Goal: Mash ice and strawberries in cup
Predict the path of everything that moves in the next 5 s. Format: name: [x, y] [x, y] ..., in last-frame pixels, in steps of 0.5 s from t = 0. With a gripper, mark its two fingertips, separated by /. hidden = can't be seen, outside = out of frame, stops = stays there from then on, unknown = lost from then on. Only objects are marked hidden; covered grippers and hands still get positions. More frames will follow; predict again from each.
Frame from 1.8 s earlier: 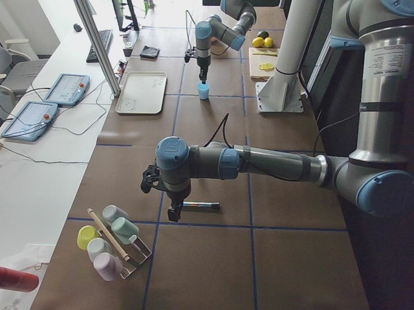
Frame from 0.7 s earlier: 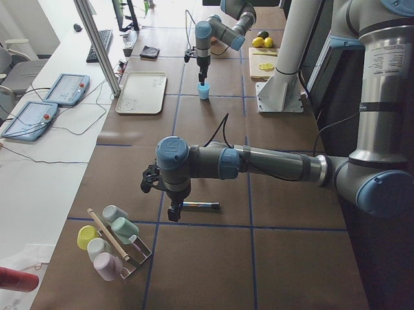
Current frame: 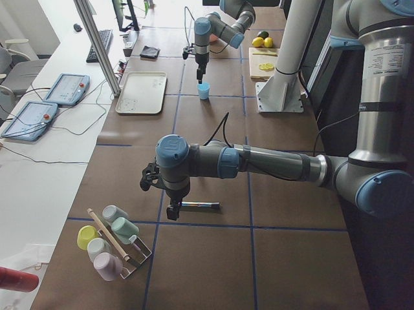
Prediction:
red strawberry: hidden [199, 169] [199, 169] [199, 169] [199, 169] [199, 169] [199, 167] [200, 155] [201, 142] [199, 123] [196, 101]
robot's left gripper: [177, 216]/[184, 193] [175, 195]/[182, 174] [185, 174]/[188, 155] [193, 171]/[194, 155] [197, 174]/[197, 159] [197, 175]/[197, 160] [197, 175]/[198, 161] [198, 172]/[198, 166] [202, 155]/[202, 149] [196, 115]/[196, 110] [192, 90]/[191, 86]
robot's right gripper: [200, 84]/[203, 75] [193, 72]/[196, 64] [188, 48]/[189, 40] [189, 26]/[188, 19] [191, 15]/[190, 9] [191, 14]/[190, 8] [191, 14]/[190, 7] [191, 13]/[191, 7] [194, 9]/[193, 4] [203, 2]/outside [212, 1]/outside

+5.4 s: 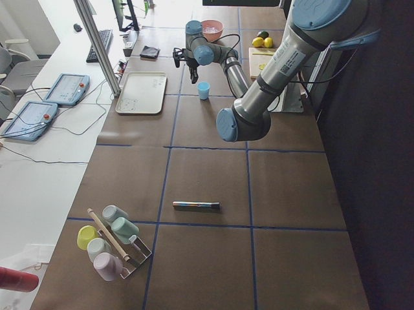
robot's left gripper: [194, 83]/[193, 79] [199, 83]/[198, 80] [203, 85]/[202, 81] [203, 84]/[202, 80] [203, 84]/[202, 80] [202, 84]/[201, 78] [203, 86]/[200, 75] [197, 89]/[195, 78] [194, 99]/[194, 88] [187, 126]/[191, 113] [182, 157]/[188, 142]

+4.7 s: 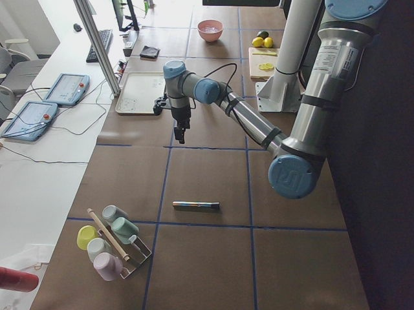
steel muddler with black tip: [196, 205] [196, 205] [196, 205] [196, 205] [196, 205] [196, 205] [196, 205] [196, 203] [189, 180] [183, 146] [180, 108]
robot's left gripper: [183, 143]/[188, 129] [182, 170]/[188, 153] [180, 197]/[182, 179] [180, 209]/[181, 191] [183, 214]/[183, 196] [184, 216]/[184, 198] [183, 214]/[184, 197] [183, 208]/[183, 201] [180, 190]/[180, 185] [167, 145]/[169, 140] [167, 102]/[170, 99]

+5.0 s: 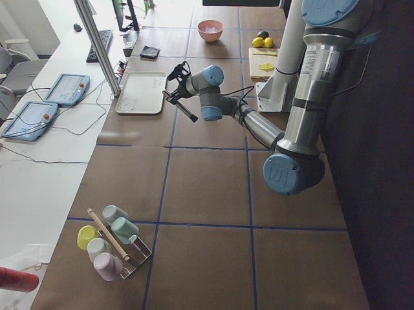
steel muddler with black tip: [180, 107] [189, 89] [197, 72] [198, 68] [197, 67] [198, 69] [199, 72] [201, 75] [202, 69] [204, 62] [205, 56]
robot's left gripper: [167, 101]/[170, 97] [177, 72]/[180, 68] [186, 58]/[190, 55] [192, 52]/[196, 49] [190, 55]/[193, 53] [191, 60]/[194, 57] [194, 61]/[197, 58] [194, 64]/[197, 61] [194, 69]/[197, 67] [194, 64]/[198, 61] [195, 46]/[198, 43]

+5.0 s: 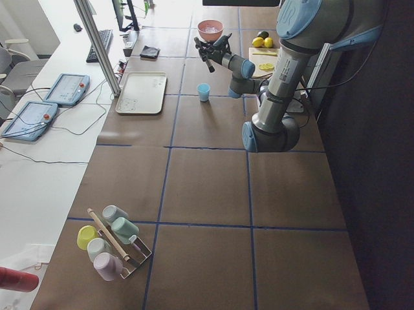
steel muddler with black tip: [205, 56] [190, 63] [174, 71] [176, 105] [183, 147] [190, 190] [193, 201] [195, 209] stops
robot's left gripper: [195, 46]/[198, 42] [184, 38]/[187, 35] [160, 62]/[163, 57] [153, 106]/[155, 101] [164, 157]/[165, 151] [176, 195]/[177, 190] [182, 213]/[183, 207] [181, 212]/[182, 206] [180, 208]/[181, 203] [180, 211]/[183, 198] [181, 212]/[185, 194]

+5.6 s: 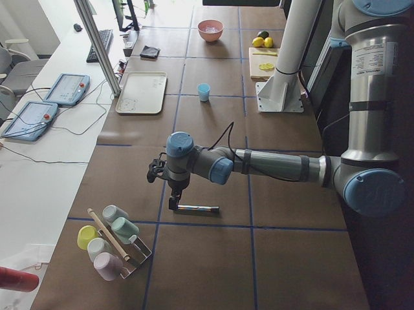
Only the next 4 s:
robot's left gripper: [176, 208]/[182, 189] [179, 211]/[185, 189] [184, 221]/[188, 199] [184, 223]/[188, 201] [185, 227]/[188, 204] [185, 228]/[188, 205] [184, 231]/[187, 207] stops

